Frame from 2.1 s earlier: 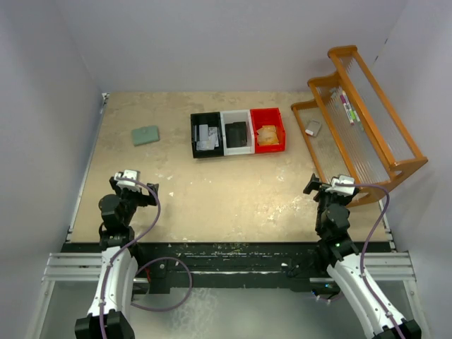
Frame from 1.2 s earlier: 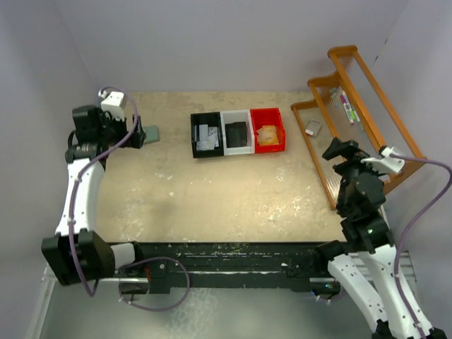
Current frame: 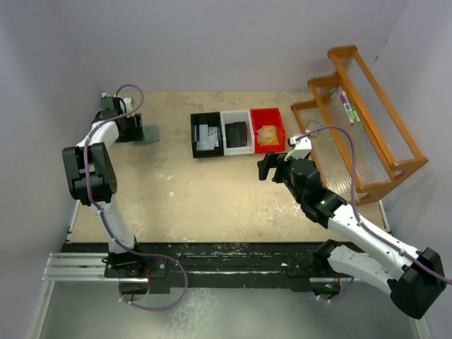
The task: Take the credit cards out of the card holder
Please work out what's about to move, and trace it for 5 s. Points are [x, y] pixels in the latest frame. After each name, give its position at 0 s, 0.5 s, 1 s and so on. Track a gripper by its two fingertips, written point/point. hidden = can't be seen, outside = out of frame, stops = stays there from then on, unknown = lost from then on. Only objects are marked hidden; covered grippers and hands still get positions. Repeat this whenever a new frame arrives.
green card holder: [145, 135] [146, 136] [146, 136] [147, 137] [147, 137] [149, 142] [161, 160] [167, 171] [168, 171] [170, 170] [176, 170]
robot's left gripper: [130, 140]/[144, 139] [137, 139]/[143, 139] [142, 141]/[144, 141] [141, 137]/[159, 142] [139, 131]/[158, 139] [144, 133]/[159, 140] [161, 158]/[174, 170] [158, 159]/[170, 174] [159, 160]/[170, 176] [159, 169]/[169, 185] [165, 168]/[174, 181]
robot's right gripper: [258, 162]/[283, 160] [253, 161]/[276, 158] [250, 157]/[273, 154] [247, 156]/[271, 153] [245, 157]/[269, 153] [248, 153]/[272, 149] [244, 157]/[267, 153] [246, 160]/[268, 156] [247, 161]/[270, 157] [247, 159]/[270, 155] [242, 162]/[264, 158]

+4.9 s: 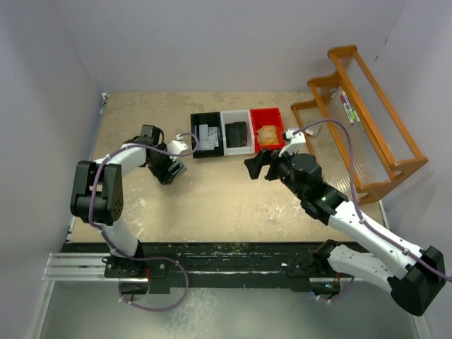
green card holder: [172, 170] [186, 170] [200, 171] [202, 159] [205, 158] [201, 165] [198, 163] [196, 158] [195, 153] [193, 157] [194, 174]
robot's left gripper: [161, 168]/[171, 183] [173, 171]/[180, 184] [184, 169]/[188, 186] [182, 158]/[186, 176] [185, 150]/[193, 178] [187, 150]/[194, 171] [186, 150]/[190, 165] [185, 153]/[188, 163] [184, 154]/[185, 156] [177, 143]/[177, 143] [181, 135]/[181, 136]
robot's right gripper: [245, 160]/[268, 156] [230, 167]/[250, 162] [209, 172]/[223, 171] [198, 164]/[200, 164] [209, 160]/[210, 160] [206, 165]/[207, 164] [197, 164]/[198, 164] [195, 164]/[196, 163] [193, 161]/[195, 161] [191, 163]/[192, 163] [199, 181]/[201, 180]

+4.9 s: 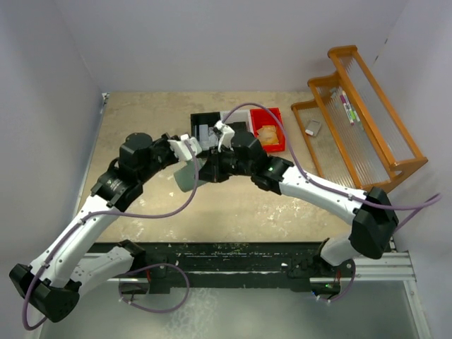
green card holder: [192, 174] [200, 172] [202, 171] [200, 173] [197, 172] [193, 164] [195, 163] [195, 160] [201, 160] [207, 173] [206, 184]
robot's left gripper: [175, 139]/[175, 139] [184, 148]/[194, 173] [185, 156]/[194, 176] [188, 159]/[189, 162] [190, 158]/[190, 158] [189, 150]/[189, 151] [193, 149]/[193, 149] [194, 150]/[195, 150] [191, 140]/[202, 157] [188, 149]/[199, 176] [197, 164]/[202, 182]
robot's right gripper: [196, 176]/[198, 175] [206, 172]/[207, 172] [207, 169]/[208, 169] [205, 175]/[206, 174] [201, 176]/[212, 165] [213, 174]/[229, 159] [193, 186]/[211, 167] [184, 174]/[201, 159] [200, 164]/[200, 164] [220, 166]/[220, 166] [217, 186]/[217, 185]

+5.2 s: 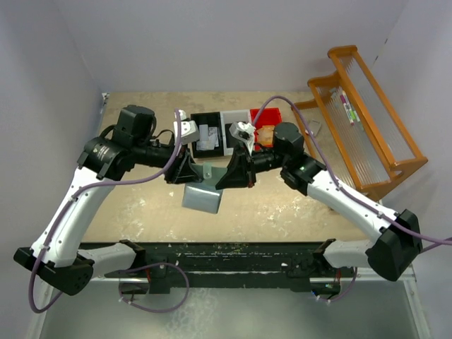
green card holder: [205, 186] [203, 183] [201, 166] [202, 154] [202, 151] [201, 152] [201, 154] [201, 153] [201, 157] stops
robot's left gripper: [202, 173]/[203, 179] [202, 173]/[203, 178] [200, 163]/[200, 163] [200, 148]/[200, 148] [199, 145]/[199, 145] [198, 147]/[198, 147] [198, 149]/[198, 149] [198, 149]/[198, 149] [198, 151]/[198, 151] [185, 124]/[187, 129] [178, 143]/[185, 155]
robot's right gripper: [215, 185]/[215, 185] [214, 181]/[214, 181] [211, 178]/[208, 167] [218, 181]/[217, 169] [216, 175]/[219, 164] [214, 176]/[216, 164] [213, 171]/[215, 161] [210, 166]/[212, 159] [209, 167]/[207, 164] [209, 169]/[209, 169] [208, 165]/[208, 165]

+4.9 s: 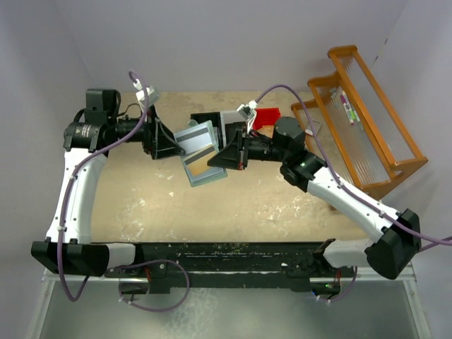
green card holder: [200, 154] [201, 171] [197, 181] [196, 181] [196, 165] [194, 151] [195, 150] [196, 149] [196, 149] [196, 151] [196, 153]
silver card with black stripe: [194, 140] [191, 163] [187, 173] [186, 173] [186, 161] [187, 148] [188, 146] [189, 146] [189, 146] [189, 148] [189, 150]
robot's left gripper: [180, 138]/[185, 150] [179, 153]/[186, 168] [187, 163]/[188, 169] [188, 167]/[188, 167] [188, 155]/[189, 155] [188, 140]/[188, 140] [189, 139]/[189, 139] [188, 139]/[188, 139] [188, 139]/[188, 139] [188, 139]/[188, 139] [189, 144]/[189, 144]
robot's right gripper: [208, 162]/[208, 162] [209, 179]/[209, 178] [207, 186]/[208, 185] [207, 184]/[208, 180] [220, 156]/[230, 149] [196, 157]/[201, 155] [191, 157]/[193, 155] [192, 157]/[194, 155] [193, 158]/[196, 157] [192, 155]/[192, 155] [195, 159]/[195, 159]

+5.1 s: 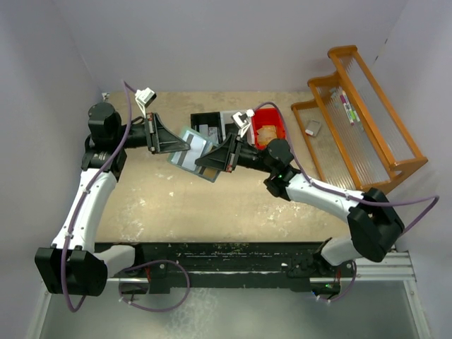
green card holder: [196, 154] [195, 152] [194, 151] [194, 152] [194, 152] [195, 154] [194, 153] [194, 153] [191, 148] [178, 135] [185, 146]
silver card with black stripe: [189, 151] [189, 149] [189, 149] [191, 151] [195, 153] [196, 154] [198, 156] [197, 155] [204, 155] [217, 148] [214, 135]
robot's left gripper: [189, 145]/[189, 145] [189, 143]/[189, 143] [189, 142]/[189, 142] [189, 144]/[189, 144] [188, 144]/[188, 144] [188, 144]/[188, 144] [188, 144]/[188, 144] [188, 143]/[188, 143] [187, 140]/[187, 140] [177, 128]/[178, 128] [180, 137]/[181, 137]
robot's right gripper: [196, 160]/[196, 160] [199, 162]/[200, 161] [194, 157]/[194, 157] [197, 161]/[197, 161] [199, 161]/[199, 161] [201, 160]/[201, 160] [203, 163]/[203, 163] [201, 160]/[201, 160] [208, 161]/[208, 161] [221, 154]/[221, 154] [218, 126]/[218, 126]

